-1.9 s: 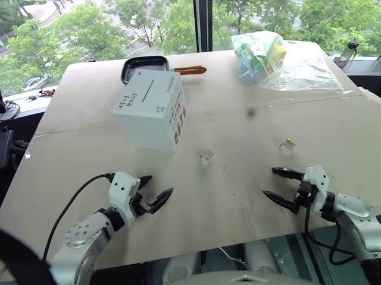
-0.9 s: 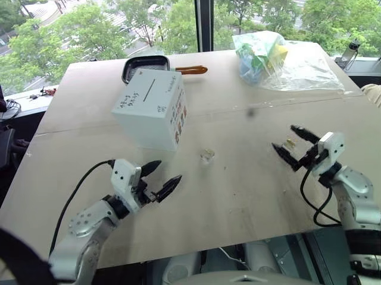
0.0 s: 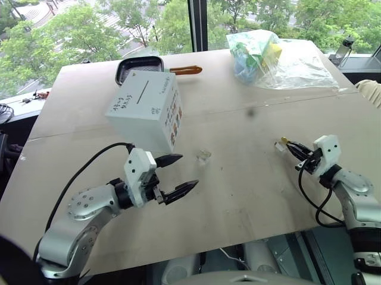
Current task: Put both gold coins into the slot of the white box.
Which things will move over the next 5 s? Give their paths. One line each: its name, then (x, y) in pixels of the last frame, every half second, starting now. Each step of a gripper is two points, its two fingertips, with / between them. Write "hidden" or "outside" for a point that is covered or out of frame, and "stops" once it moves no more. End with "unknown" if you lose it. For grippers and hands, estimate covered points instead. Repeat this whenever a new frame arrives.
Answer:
gold coin: (285, 141) (283, 140) (283, 140) (280, 136) (276, 133) (262, 128) (228, 137) (213, 141) (211, 141) (210, 145) (208, 146)
left gripper: (183, 156)/(199, 180) (182, 156)/(199, 181) (184, 157)/(201, 181) (184, 153)/(201, 175) (184, 149)/(202, 169) (188, 144)/(204, 159) (202, 135)/(209, 145) (211, 136)/(214, 141) (213, 139)/(216, 141) (211, 134)/(213, 136) (208, 136)/(210, 138)
right gripper: (288, 141)/(286, 144) (286, 140)/(284, 142) (286, 138)/(282, 141) (282, 135)/(279, 138) (278, 132)/(275, 135) (263, 128)/(261, 130) (230, 137)/(228, 140) (216, 141)/(214, 145) (217, 141)/(214, 147) (213, 144)/(210, 148) (211, 139)/(211, 149)

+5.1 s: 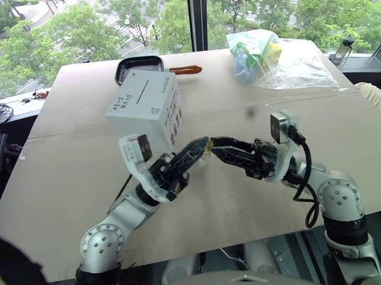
gold coin: (207, 146) (143, 61) hidden hidden hidden hidden hidden hidden hidden hidden hidden
gold coin: hidden (206, 154) (204, 154) (204, 154) (204, 154) (202, 153) (201, 153) (202, 148) (196, 146) (188, 143) (181, 140)
left gripper: (207, 137)/(209, 138) (142, 49)/(144, 51) (147, 81)/(151, 83) (139, 84)/(142, 86) (130, 86)/(143, 88) (141, 79)/(170, 87) (139, 156)/(157, 178) (142, 157)/(161, 181) (153, 149)/(167, 166) (166, 138)/(174, 148) (179, 128)/(182, 130)
right gripper: (211, 138)/(211, 150) (238, 111)/(233, 127) (238, 100)/(232, 116) (237, 101)/(231, 116) (236, 101)/(230, 117) (227, 109)/(222, 126) (203, 139)/(196, 154) (202, 146)/(199, 150) (196, 143)/(194, 147) (189, 139)/(186, 144) (182, 135)/(179, 140)

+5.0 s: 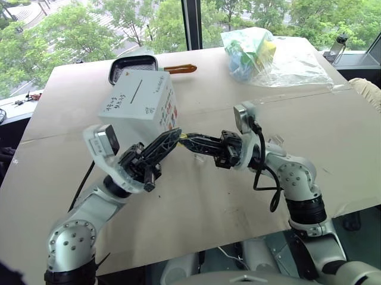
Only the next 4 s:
gold coin: (181, 140) (171, 121) hidden hidden hidden hidden hidden hidden hidden
left gripper: (179, 128)/(182, 130) (168, 111)/(171, 113) (129, 71)/(132, 72) (127, 82)/(131, 83) (133, 83)/(136, 85) (138, 84)/(142, 86) (139, 91)/(143, 93) (132, 85)/(155, 88) (149, 123)/(170, 134)
right gripper: (182, 135)/(179, 140) (185, 127)/(181, 145) (203, 102)/(195, 123) (204, 92)/(195, 113) (204, 91)/(194, 112) (204, 90)/(194, 111) (206, 89)/(195, 110) (206, 90)/(195, 110) (241, 134)/(233, 152)

